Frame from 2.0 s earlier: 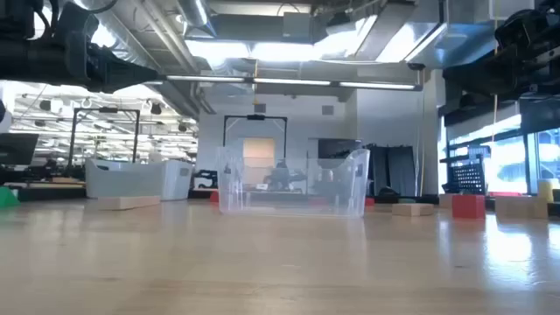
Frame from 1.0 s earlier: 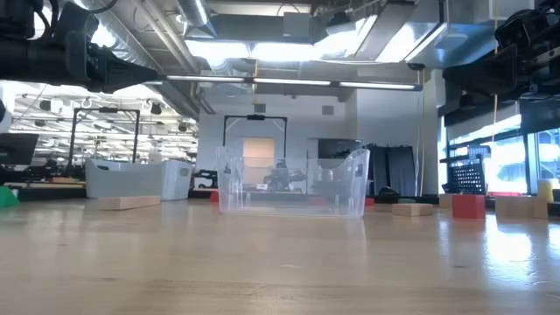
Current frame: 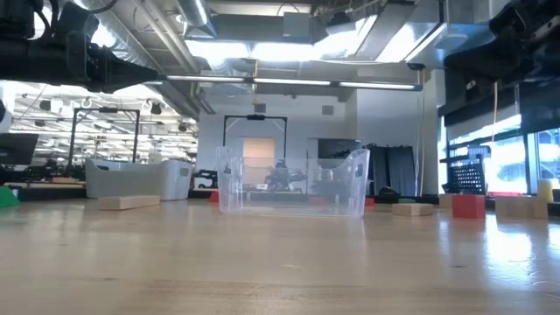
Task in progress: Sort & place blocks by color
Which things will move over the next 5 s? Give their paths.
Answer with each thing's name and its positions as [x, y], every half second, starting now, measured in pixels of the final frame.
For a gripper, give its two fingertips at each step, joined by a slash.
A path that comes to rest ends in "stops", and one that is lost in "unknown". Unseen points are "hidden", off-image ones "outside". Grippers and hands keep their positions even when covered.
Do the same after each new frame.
robot's right gripper: [443, 64]/[443, 64] [438, 96]/[438, 96] [452, 94]/[453, 94] [460, 110]/[462, 112] [459, 111]/[461, 112] [458, 118]/[459, 118] [456, 128]/[461, 132] [448, 147]/[455, 151] [465, 166]/[472, 168] [487, 167]/[493, 166] [487, 166]/[491, 166]

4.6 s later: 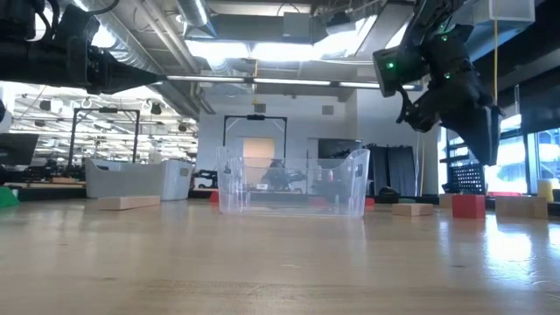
red cube: [468, 207] [468, 207] [468, 207] [470, 204] [469, 202] [464, 206] [462, 205] [412, 162] [347, 98] [324, 118] [311, 158]
robot's left gripper: [156, 77]/[156, 77] [156, 77]/[156, 77] [156, 77]/[156, 77] [155, 75]/[155, 75] [145, 74]/[145, 74] [149, 67]/[149, 67] [169, 60]/[169, 60] [165, 68]/[165, 68] [161, 72]/[161, 72] [158, 74]/[158, 74] [152, 74]/[152, 74]
robot's right gripper: [488, 166]/[494, 166] [486, 166]/[490, 167] [469, 168]/[480, 170] [470, 190]/[481, 190] [458, 216]/[468, 214] [460, 221]/[467, 219] [461, 219]/[465, 218] [421, 171]/[424, 172] [338, 97]/[343, 105] [295, 142]/[301, 149] [296, 183]/[301, 187]

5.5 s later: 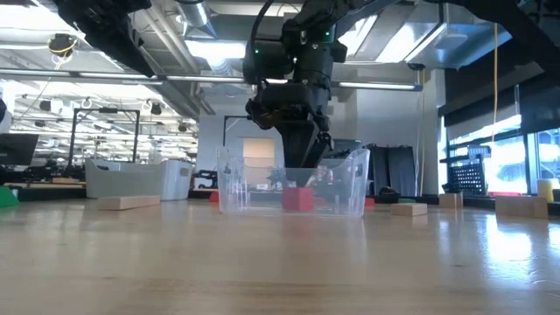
robot's left gripper: [152, 74]/[152, 74] [152, 74]/[152, 74] [152, 74]/[152, 74] [153, 74]/[153, 74] [142, 90]/[142, 90] [143, 95]/[143, 95] [136, 99]/[141, 95] [125, 121]/[154, 106] [119, 146]/[152, 137] [121, 174]/[155, 171] [111, 195]/[146, 199]
robot's right gripper: [291, 181]/[300, 187] [290, 122]/[296, 130] [341, 81]/[346, 87] [389, 102]/[391, 112] [392, 111]/[393, 120] [391, 110]/[392, 120] [391, 110]/[392, 120] [390, 110]/[392, 120] [390, 110]/[392, 120] [378, 106]/[378, 114] [355, 81]/[350, 92]

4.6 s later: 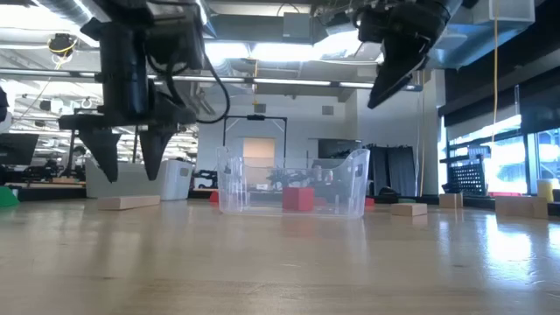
long flat wooden block: [129, 203] [129, 203] [129, 203] [131, 203] [137, 198] [155, 137] [164, 130] [162, 158] hidden hidden hidden
robot's left gripper: [118, 181]/[153, 180] [114, 201]/[149, 206] [120, 203]/[153, 209] [120, 206]/[146, 210] [127, 201]/[140, 203] [158, 139]/[169, 137] [155, 134]/[164, 135] [156, 163]/[165, 165] [152, 172]/[164, 174] [156, 160]/[170, 162] [178, 107]/[189, 105]
robot's right gripper: [371, 99]/[369, 108] [352, 78]/[346, 89] [351, 77]/[345, 88] [349, 76]/[343, 87] [343, 74]/[339, 84] [336, 72]/[334, 81] [330, 72]/[331, 78] [327, 68]/[328, 74] [327, 68]/[328, 75] [326, 67]/[327, 74] [356, 91]/[364, 102]

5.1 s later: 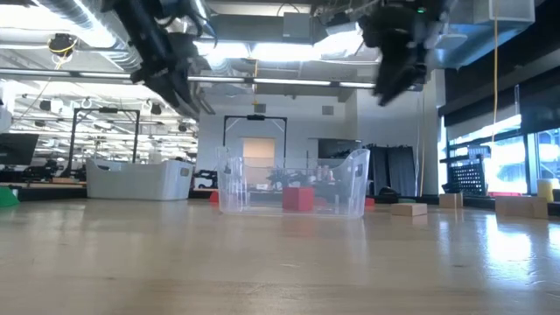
red cube: [297, 199] [297, 199] [297, 199] [297, 199] [297, 199] [297, 199] [294, 199] [281, 199] stops
small wooden block: [409, 209] [409, 209] [409, 209] [406, 207] [404, 204] [400, 196] [366, 151] [319, 88] [311, 80] [310, 78] [307, 74]
clear plastic bin: [293, 184] [293, 184] [293, 184] [293, 184] [293, 184] [293, 184] [289, 184] [270, 183] stops
robot's left gripper: [179, 105]/[189, 102] [189, 100]/[197, 93] [194, 93]/[199, 85] [194, 93]/[200, 84] [194, 93]/[200, 84] [194, 93]/[200, 84] [204, 87]/[207, 80] [246, 49]/[244, 46] [288, 46]/[288, 45] [299, 62]/[300, 62] [301, 67]/[301, 67]
robot's right gripper: [374, 97]/[380, 106] [424, 119]/[403, 122] [425, 174]/[400, 170] [425, 214]/[398, 205] [415, 219]/[389, 209] [402, 214]/[397, 212] [349, 156]/[348, 154] [308, 91]/[308, 90] [303, 83]/[303, 83] [302, 82]/[302, 81] [300, 79]/[300, 78]

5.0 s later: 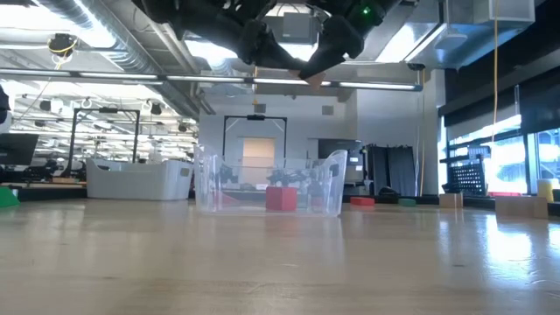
small wooden block: [307, 74] [291, 81] [249, 98] [181, 134] [153, 157] hidden hidden hidden hidden hidden hidden
large wooden block: [522, 207] [522, 207] [522, 207] [522, 207] [522, 207] [522, 207] [522, 207] [522, 207] [522, 207] [520, 207] [506, 204]
robot's left gripper: [301, 67]/[301, 67] [300, 69]/[300, 69] [246, 83]/[247, 84] [173, 126]/[175, 126] [152, 161]/[154, 162] [150, 166]/[157, 168] [166, 129]/[173, 130] [182, 93]/[188, 90] [189, 88]/[195, 85] stops
robot's right gripper: [300, 79]/[300, 78] [300, 79]/[301, 78] [322, 70]/[325, 69] [331, 71]/[334, 70] [331, 71]/[334, 70] [332, 72]/[336, 71] [420, 101]/[429, 103] [490, 140]/[503, 138] [516, 185]/[527, 181] [515, 200]/[525, 195] [507, 216]/[515, 214]

